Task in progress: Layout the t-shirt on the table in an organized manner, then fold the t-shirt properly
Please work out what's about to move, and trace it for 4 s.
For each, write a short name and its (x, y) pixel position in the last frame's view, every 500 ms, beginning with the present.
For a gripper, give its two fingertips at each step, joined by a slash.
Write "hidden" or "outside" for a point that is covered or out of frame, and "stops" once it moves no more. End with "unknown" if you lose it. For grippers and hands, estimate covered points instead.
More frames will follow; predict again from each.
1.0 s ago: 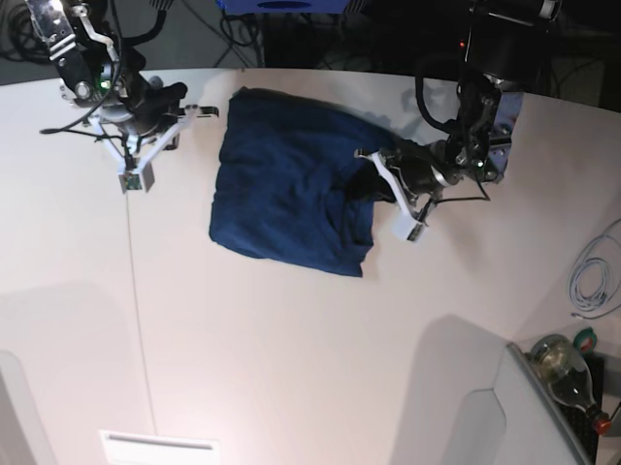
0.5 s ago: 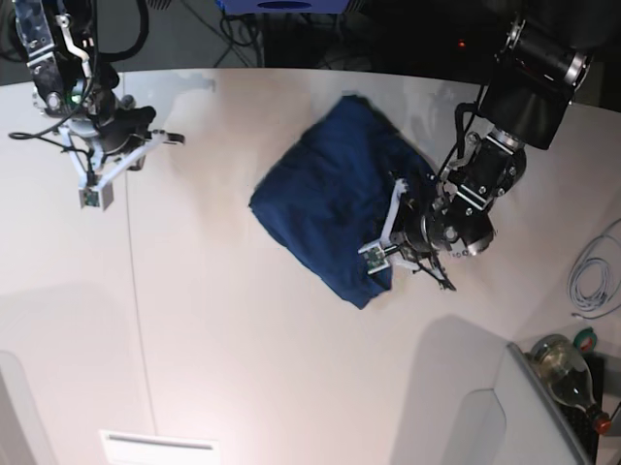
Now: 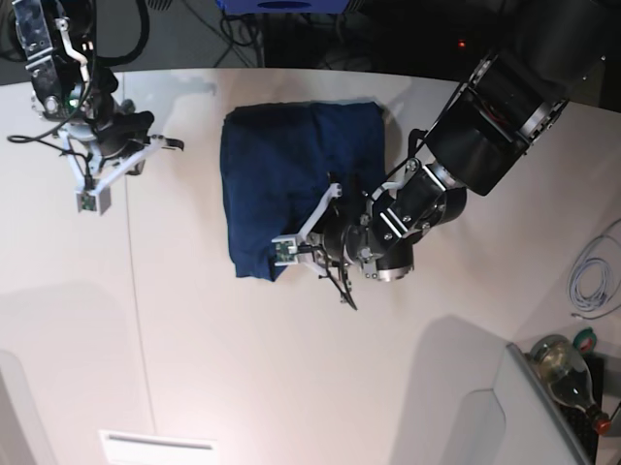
navy blue t-shirt: (304, 187) (274, 178) (277, 182) stops
robot's left gripper: (310, 234)/(310, 230) (273, 229)/(273, 225) (286, 246)/(285, 237) (287, 305)/(284, 260) (388, 264)/(387, 264) (469, 47)/(469, 47) outside outside outside
robot's right gripper: (135, 177)/(135, 177) (113, 172)/(113, 172) (113, 173)/(113, 173) (111, 176)/(111, 175) (84, 159)/(83, 159) outside outside outside outside

